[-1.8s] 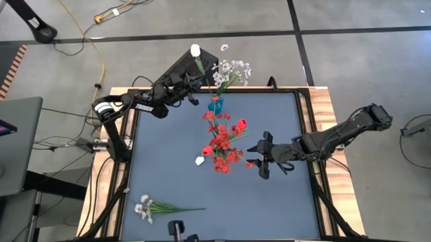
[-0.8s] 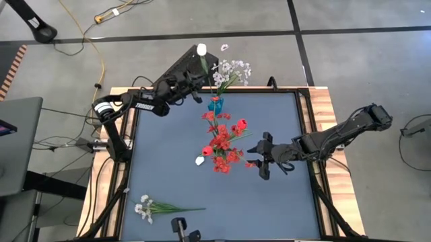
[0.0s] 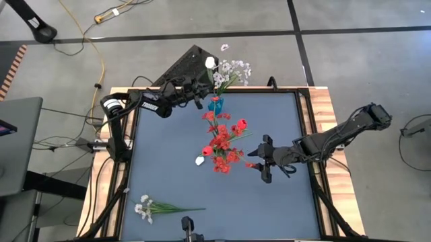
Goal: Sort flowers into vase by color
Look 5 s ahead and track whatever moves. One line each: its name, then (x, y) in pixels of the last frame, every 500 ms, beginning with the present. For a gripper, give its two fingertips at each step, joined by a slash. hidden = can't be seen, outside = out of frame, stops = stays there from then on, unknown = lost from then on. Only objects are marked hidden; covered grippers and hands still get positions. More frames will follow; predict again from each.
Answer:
white tulip: (211, 78) (209, 87) (208, 84) stops
white tulip: (220, 147) (220, 147) (220, 147) (220, 147) (220, 147) (220, 147) (219, 142) (215, 133) (208, 124) (200, 110) (198, 100)
robot's left gripper: (214, 85)/(214, 86) (212, 90)/(212, 93) (209, 95)/(209, 98) (192, 107)/(192, 112) (193, 131)/(193, 136) (202, 145)/(202, 151) (201, 145)/(201, 151) (201, 146)/(201, 152) (193, 142)/(194, 147) (189, 127)/(191, 131) (197, 114)/(199, 119)
robot's right gripper: (247, 166)/(248, 156) (247, 167)/(248, 157) (247, 164)/(248, 155) (251, 150)/(253, 141) (248, 138)/(250, 130) (243, 139)/(244, 131) (245, 140)/(245, 137) (250, 142)/(250, 141) (240, 136)/(240, 136) (231, 125)/(231, 124) (231, 117)/(231, 117)

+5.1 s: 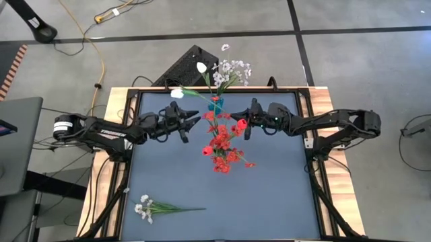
white tulip: (198, 98) (199, 97) (200, 95) (199, 94) (199, 96) (200, 97) (201, 98) (195, 90) (193, 81) (193, 80) (198, 81)
robot's left gripper: (198, 113)/(200, 117) (200, 99)/(203, 104) (202, 97)/(204, 102) (203, 93)/(206, 98) (204, 93)/(206, 97) (205, 95)/(206, 97) (205, 97)/(205, 97) (198, 89)/(198, 89) (195, 80)/(195, 80) (196, 76)/(196, 76) (200, 79)/(200, 79)
robot's right gripper: (230, 116)/(230, 116) (230, 115)/(230, 115) (230, 116)/(230, 115) (229, 118)/(229, 118) (228, 122)/(228, 121) (228, 123)/(228, 123) (228, 125)/(228, 121) (235, 128)/(236, 119) stops

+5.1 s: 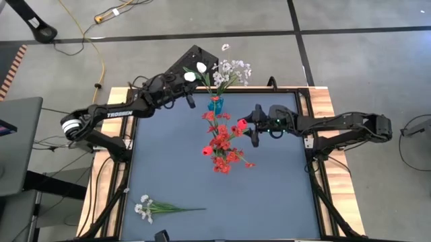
white tulip: (199, 81) (208, 84) (209, 90) (202, 87) stops
bunch of small white flowers: (160, 208) (160, 208) (160, 208) (160, 208) (160, 208) (160, 208) (160, 208) (160, 208) (162, 207) (170, 203) (173, 202)
robot's left gripper: (201, 79)/(201, 79) (211, 83)/(211, 83) (210, 86)/(213, 91) (196, 91)/(198, 98) (175, 107)/(177, 115) (181, 163)/(179, 171) (173, 198)/(171, 207) (171, 205)/(169, 214) (171, 207)/(171, 209) (184, 197)/(184, 198) (184, 201)/(184, 201)
robot's right gripper: (236, 130)/(238, 121) (237, 131)/(238, 123) (237, 132)/(238, 123) (237, 132)/(238, 123) (247, 136)/(248, 127) (251, 159)/(251, 149) (253, 177)/(252, 168) (250, 189)/(249, 180) (244, 212)/(241, 201) (223, 226)/(219, 213) (208, 210)/(207, 198)

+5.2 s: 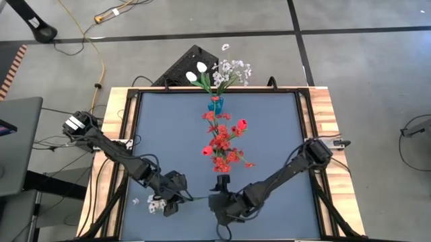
bunch of small white flowers: (174, 202) (175, 207) (177, 212) (178, 218) (178, 225) (173, 193) (170, 182) (171, 182) (174, 181) (175, 147) (178, 110)
robot's left gripper: (184, 201)/(184, 202) (184, 201)/(184, 202) (186, 201)/(186, 205) (195, 202)/(190, 211) (201, 196)/(196, 205) (198, 191)/(195, 200) (198, 188)/(195, 198) (197, 190)/(196, 192) (198, 189)/(197, 189) (191, 155)/(191, 155) (193, 109)/(193, 110)
robot's right gripper: (211, 203)/(211, 191) (213, 200)/(213, 194) (215, 203)/(215, 203) (220, 214)/(220, 214) (219, 221)/(219, 220) (208, 203)/(208, 202) (202, 195)/(202, 194) (202, 196)/(202, 195) (203, 201)/(202, 192) (223, 201)/(221, 189) (234, 170)/(236, 158)

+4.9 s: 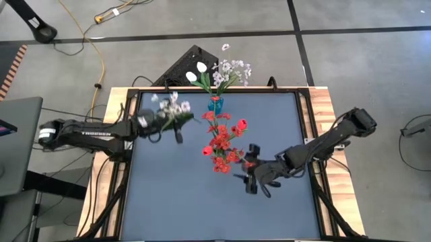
bunch of small white flowers: (175, 114) (191, 95) (199, 86) (200, 85) (204, 87) (205, 87) (203, 82) (206, 85) stops
bunch of small white flowers: (229, 75) (229, 75) (229, 75) (229, 75) (228, 76) (229, 82) (222, 75) (228, 82) stops
robot's left gripper: (194, 118)/(194, 118) (209, 102)/(209, 102) (212, 94)/(212, 95) (213, 93)/(213, 93) (215, 95)/(216, 96) (214, 97)/(214, 98) (212, 95)/(212, 95) (214, 98)/(214, 98) (213, 98)/(214, 100) (207, 99)/(208, 105) (193, 106)/(194, 111)
robot's right gripper: (234, 178)/(235, 165) (232, 155)/(235, 143) (236, 145)/(240, 134) (236, 144)/(240, 133) (235, 146)/(239, 135) (235, 146)/(239, 135) (234, 147)/(238, 136) (234, 148)/(237, 137) stops

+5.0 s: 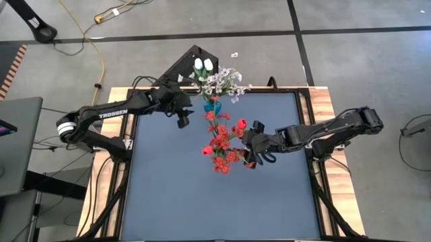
robot's left gripper: (193, 106)/(194, 111) (182, 116)/(183, 121) (183, 134)/(184, 137) (181, 143)/(181, 145) (178, 143)/(178, 144) (175, 146)/(175, 146) (173, 149)/(173, 149) (173, 143)/(173, 143) stops
robot's right gripper: (236, 150)/(240, 139) (250, 145)/(253, 134) (265, 141)/(268, 129) (263, 145)/(265, 135) (260, 147)/(260, 142) (265, 139)/(265, 139) (267, 134)/(267, 134) (269, 129)/(269, 127) stops

